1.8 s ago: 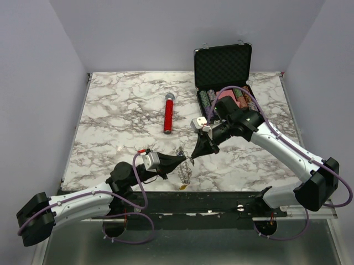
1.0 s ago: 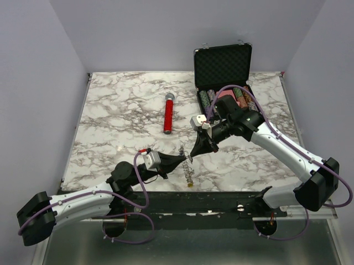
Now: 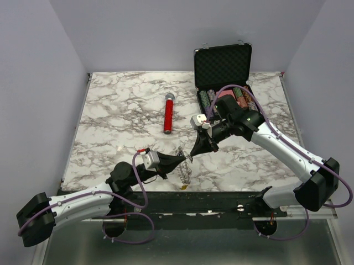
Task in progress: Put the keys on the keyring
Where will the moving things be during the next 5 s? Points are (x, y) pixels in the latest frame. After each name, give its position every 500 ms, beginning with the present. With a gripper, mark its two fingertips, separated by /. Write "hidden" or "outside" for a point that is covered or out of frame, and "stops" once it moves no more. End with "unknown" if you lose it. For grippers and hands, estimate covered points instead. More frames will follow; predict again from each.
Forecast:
robot's right gripper: (190, 154)/(190, 154) (190, 155)/(190, 155) (190, 155)/(190, 155) (194, 161)/(194, 161) (193, 159)/(193, 159) (192, 158)/(192, 158) stops

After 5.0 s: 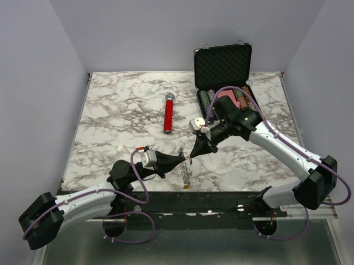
robot's left gripper: (185, 157)/(185, 157) (185, 157)/(185, 157) (185, 157)/(185, 157) (186, 157)/(186, 157) (186, 157)/(186, 157) (186, 156)/(186, 156) (184, 154)/(184, 154) (184, 152)/(184, 152) (183, 149)/(183, 149) (182, 149)/(182, 149) (184, 152)/(184, 152)
robot's right gripper: (190, 156)/(190, 156) (190, 157)/(190, 157) (190, 156)/(190, 156) (190, 157)/(190, 157) (189, 156)/(189, 156) (189, 156)/(189, 156) (188, 155)/(188, 155) (188, 156)/(188, 156) (187, 155)/(187, 155) (191, 158)/(189, 154) (197, 150)/(195, 144)

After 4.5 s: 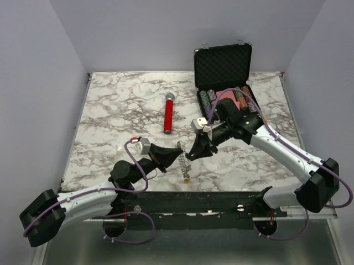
large metal keyring with yellow tag: (184, 161) (184, 163) (188, 158) (188, 159) (188, 159) (188, 159) (188, 159) (188, 159) (189, 162) (193, 164) (198, 162)
small silver key: (188, 158) (187, 158) (190, 155) (190, 156) (190, 156) (190, 156) (190, 156) (192, 157) (194, 158) (196, 160) hidden
robot's left gripper: (182, 149)/(182, 149) (184, 152)/(184, 152) (188, 150)/(188, 150) (188, 149)/(188, 149) (188, 149)/(188, 149) (188, 149)/(188, 149) (188, 148)/(188, 148) (188, 148)/(188, 148) (171, 141)/(179, 156) (175, 148)/(182, 164) (191, 148)/(195, 158)
robot's right gripper: (191, 158)/(189, 154) (197, 150)/(195, 144) (193, 151)/(190, 145) (192, 152)/(190, 146) (191, 153)/(189, 148) (190, 153)/(189, 149) (190, 153)/(189, 149) (189, 151)/(189, 151) (192, 152)/(192, 152) (196, 154)/(196, 154) (199, 153)/(199, 153)

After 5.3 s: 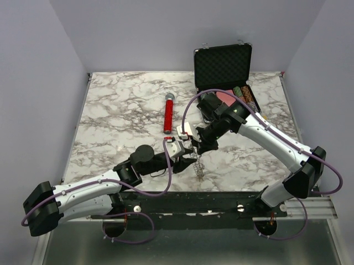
large metal keyring with yellow tag: (197, 162) (197, 164) (194, 166) (192, 164) stops
robot's left gripper: (194, 151)/(197, 159) (194, 150)/(197, 156) (194, 152)/(196, 156) (196, 154)/(196, 154) (189, 157)/(189, 157) (192, 151)/(192, 151) stops
robot's right gripper: (198, 153)/(198, 153) (197, 154)/(197, 154) (197, 155)/(197, 155) (197, 155)/(197, 155) (204, 154)/(202, 146) (197, 152)/(195, 146) (195, 152)/(194, 148) (194, 152)/(194, 150) stops

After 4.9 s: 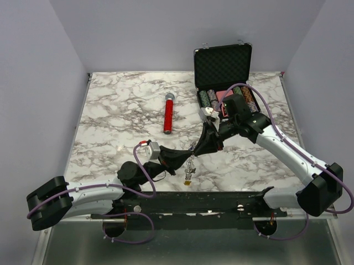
black-headed key: (195, 155) (195, 155) (195, 154) (195, 153) (195, 154) (195, 155) (195, 156) (195, 158) (198, 162) stops
robot's left gripper: (192, 150)/(192, 150) (191, 148)/(191, 148) (191, 148)/(191, 148) (191, 148)/(191, 148) (191, 148)/(191, 148) (191, 150)/(191, 150) (186, 149)/(190, 155) (180, 147)/(188, 161) (187, 151)/(192, 160) (194, 156)/(196, 161) (195, 157)/(197, 160)
robot's right gripper: (194, 154)/(193, 152) (194, 155)/(193, 153) (194, 155)/(193, 152) (193, 153)/(193, 152) (193, 152)/(193, 152) (194, 153)/(194, 153) (194, 154)/(194, 154) (195, 154)/(195, 154) (198, 158)/(198, 158) stops

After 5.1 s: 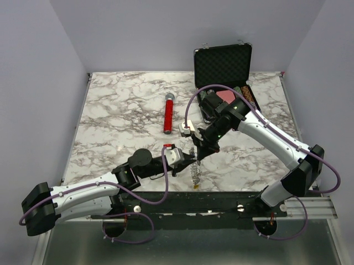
black-headed key: (199, 162) (199, 163) (196, 162) (195, 159) (197, 157) (198, 155) (198, 156) (197, 156) (197, 157) (195, 159) (192, 163)
robot's left gripper: (196, 157)/(196, 160) (196, 158)/(196, 158) (192, 156)/(192, 156) (190, 151)/(190, 151) (186, 149)/(190, 155) (183, 143)/(191, 158) (194, 150)/(196, 157) (195, 152)/(196, 154) (196, 152)/(196, 153) (193, 155)/(193, 155) (190, 154)/(190, 154)

